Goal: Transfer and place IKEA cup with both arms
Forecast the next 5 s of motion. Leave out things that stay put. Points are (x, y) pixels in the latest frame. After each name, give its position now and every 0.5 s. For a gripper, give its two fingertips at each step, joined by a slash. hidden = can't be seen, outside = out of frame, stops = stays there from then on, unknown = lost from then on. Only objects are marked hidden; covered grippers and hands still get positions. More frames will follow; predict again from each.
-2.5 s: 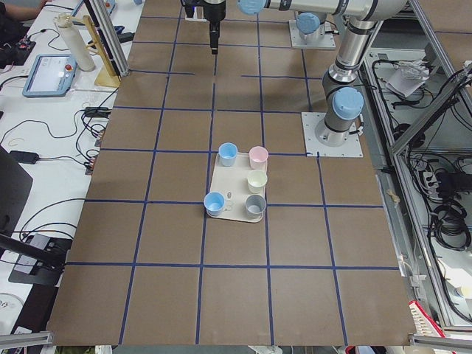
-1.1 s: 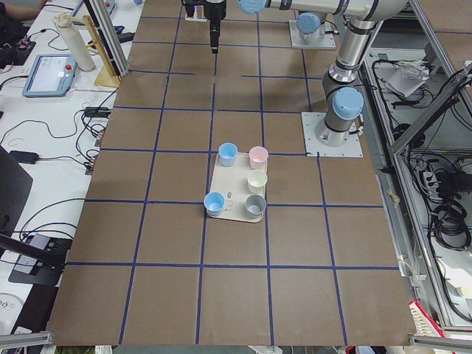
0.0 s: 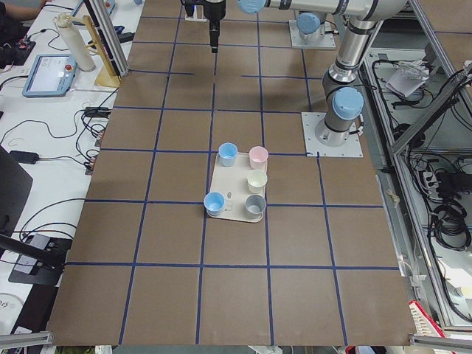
robot's left gripper: (215, 52)/(215, 37) (214, 48)/(214, 32) (218, 42)/(215, 21) (217, 27)/(208, 2) (221, 28)/(209, 6) (227, 17)/outside (232, 12)/outside (232, 9)/outside (234, 6)/outside (237, 3)/outside outside

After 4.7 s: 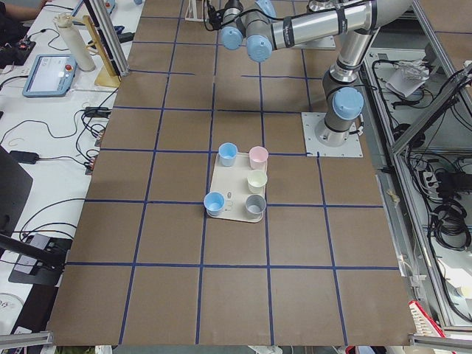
yellow plastic cup: hidden hidden hidden hidden hidden hidden hidden (218, 85) (218, 115) (219, 145) (219, 173)
robot's left gripper: (237, 1)/outside outside outside outside (233, 4)/(233, 3) (231, 38)/(231, 37) (222, 66)/(222, 65) (215, 100)/(215, 99) (212, 154)/(213, 153) (214, 173)/(215, 172) (215, 180)/(216, 179)

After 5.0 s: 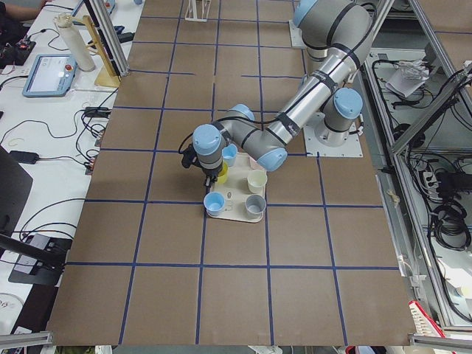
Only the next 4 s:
robot's left gripper: (215, 180)/(216, 179) (218, 183)/(218, 182) (218, 184)/(219, 184) (216, 187)/(218, 181) (211, 187)/(218, 169) (205, 145)/(210, 125) (207, 78)/(209, 61) (222, 54)/(222, 38) (219, 57)/(221, 42)

